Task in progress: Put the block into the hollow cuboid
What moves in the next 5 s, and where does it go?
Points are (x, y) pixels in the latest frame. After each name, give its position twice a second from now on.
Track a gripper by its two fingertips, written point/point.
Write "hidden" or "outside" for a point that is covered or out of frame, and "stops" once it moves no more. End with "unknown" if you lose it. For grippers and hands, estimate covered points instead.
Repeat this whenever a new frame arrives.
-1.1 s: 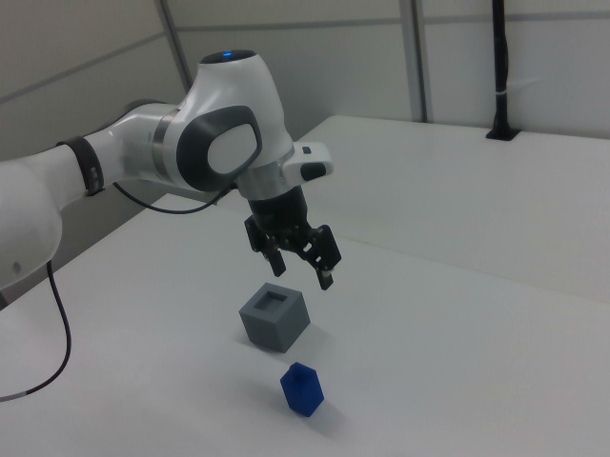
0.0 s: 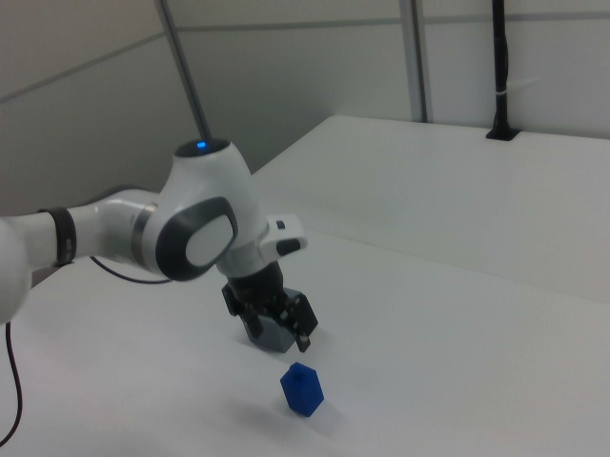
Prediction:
blue block: (302, 389) (303, 384) (303, 379) (301, 353) (294, 300) (283, 290) (271, 287) (265, 286) stops
gripper: (304, 347)/(261, 334) (312, 379)/(270, 367) (309, 390)/(280, 382) (307, 359)/(284, 353) (300, 300)/(279, 292) (283, 293)/(265, 284) (273, 287)/(255, 278) (269, 290)/(251, 282) (264, 290)/(247, 282) (265, 291)/(248, 283) (269, 293)/(250, 284)

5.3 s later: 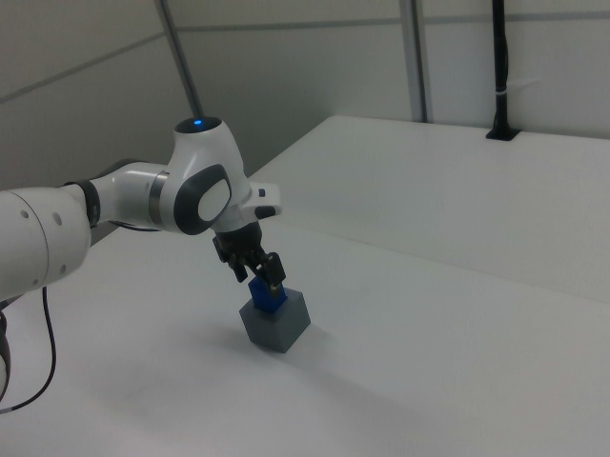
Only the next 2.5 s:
gripper: (274, 294)/(246, 281) (290, 280)/(258, 264) (310, 293)/(274, 279) (325, 289)/(282, 275) (333, 291)/(290, 277) (344, 297)/(300, 281)

